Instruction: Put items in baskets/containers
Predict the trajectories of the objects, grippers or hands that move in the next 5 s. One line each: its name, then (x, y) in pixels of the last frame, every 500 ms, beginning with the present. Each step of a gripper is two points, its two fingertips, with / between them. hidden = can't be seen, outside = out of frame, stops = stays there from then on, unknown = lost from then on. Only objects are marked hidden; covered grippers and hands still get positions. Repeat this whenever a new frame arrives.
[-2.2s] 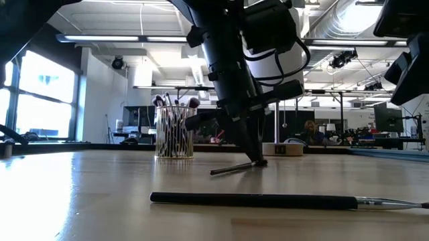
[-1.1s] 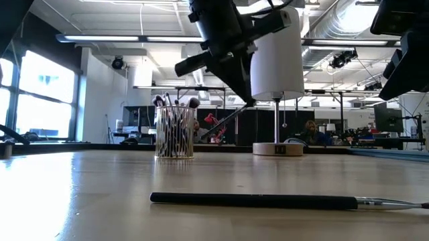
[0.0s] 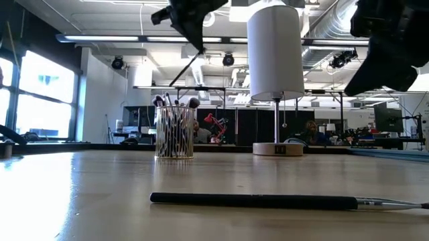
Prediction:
black makeup brush with fluffy head: (187, 67) (189, 78) (187, 94) (184, 108) (185, 115) stops
robot's left gripper: (200, 47)/(200, 47) (201, 71)/(201, 71) (191, 73)/(191, 73) (184, 90)/(185, 89) (174, 90)/(179, 88) (184, 48)/(192, 40) (153, 78)/(165, 65) (95, 112)/(95, 112) (23, 133)/(23, 133) (29, 104)/(29, 104) (31, 103)/(31, 103)
robot's right gripper: (348, 92)/(348, 92) (326, 86)/(326, 86) (310, 82)/(310, 82) (298, 83)/(298, 83) (296, 85)/(296, 86) (304, 89)/(304, 89) (323, 88)/(323, 89) (324, 51)/(324, 51) (307, 30)/(307, 30) (417, 111)/(402, 116) outside/(414, 178)

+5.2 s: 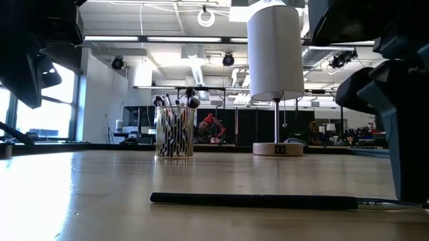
thin black brush with silver ferrule: (288, 202) (286, 196) (266, 161) (205, 110) (173, 75) (183, 87) (186, 112) (186, 136) (186, 160) (186, 168) (185, 166)
robot's left gripper: (35, 103)/(35, 103) (70, 84)/(70, 83) (102, 69)/(93, 46) (125, 77)/(106, 62) (166, 83)/(156, 69) (178, 86)/(170, 73) (199, 69)/(194, 51) (205, 99)/(202, 86) (197, 107)/(193, 96) (199, 106)/(195, 96) (210, 116)/(218, 106)
robot's right gripper: outside outside (364, 143)/(364, 143) (281, 72)/(281, 72) (240, 46)/(240, 46) (226, 44)/(226, 44) (218, 40)/(218, 40) (214, 37)/(214, 37) (289, 86)/(289, 86) (333, 104)/(333, 104) (283, 149)/(280, 148)

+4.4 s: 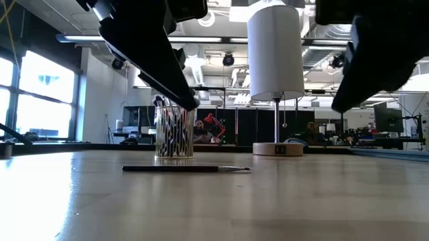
thin black brush with silver ferrule: (186, 169) (185, 166) (184, 165) (182, 165) (182, 165) (183, 165) (183, 165) (182, 165) (182, 165) (183, 156) (189, 100)
robot's left gripper: (195, 107)/(189, 93) (209, 114)/(216, 105) (209, 117)/(218, 107) (209, 117)/(219, 106) (210, 116)/(220, 107) (221, 130)/(236, 124) (227, 158)/(245, 154) (220, 166)/(238, 165) (222, 173)/(225, 173) (232, 160)/(232, 160) (236, 88)/(236, 88)
robot's right gripper: (334, 107)/(334, 107) (289, 141)/(287, 141) (252, 171)/(250, 168) (242, 169)/(241, 166) (244, 171)/(242, 168) (312, 178)/(311, 178) (350, 155)/(349, 156) (355, 154)/(355, 155) (354, 154)/(353, 154) (351, 153)/(351, 153) (349, 151)/(349, 151)

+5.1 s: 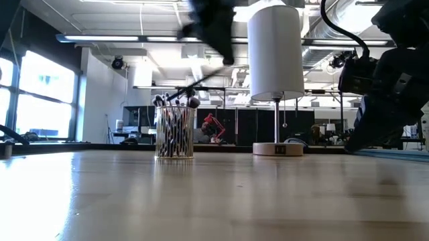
black makeup brush with fluffy head: (185, 115) (185, 115) (185, 115) (183, 117) (180, 121) stops
thin black brush with silver ferrule: (190, 87) (185, 86) (179, 86) (177, 96) (176, 114) (175, 121) stops
robot's left gripper: (239, 67)/(239, 67) (188, 22)/(188, 22) (188, 38)/(188, 38) (195, 65)/(195, 65) (190, 95)/(190, 95) (195, 84)/(195, 78) (194, 59)/(195, 52) (191, 31)/(191, 30) (150, 46)/(150, 46) (113, 51)/(113, 51) (104, 50)/(104, 50)
robot's right gripper: (349, 150)/(349, 151) (339, 143)/(339, 144) (323, 131)/(323, 131) (314, 128)/(314, 129) (310, 134)/(310, 134) (307, 135)/(307, 135) (304, 131)/(304, 131) (299, 123)/(299, 123) (298, 121)/(298, 121) (294, 116)/(294, 116) (291, 111)/(291, 111)

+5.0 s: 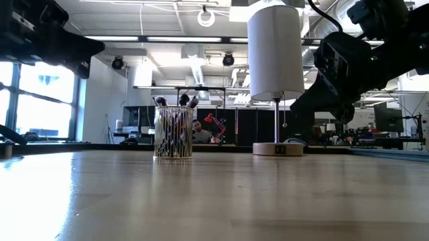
robot's right gripper: (291, 111)/(291, 111) (291, 109)/(291, 109) (310, 100)/(310, 100) (354, 94)/(354, 94) (344, 68)/(344, 68) (351, 75)/(351, 75) (347, 78)/(347, 78) stops

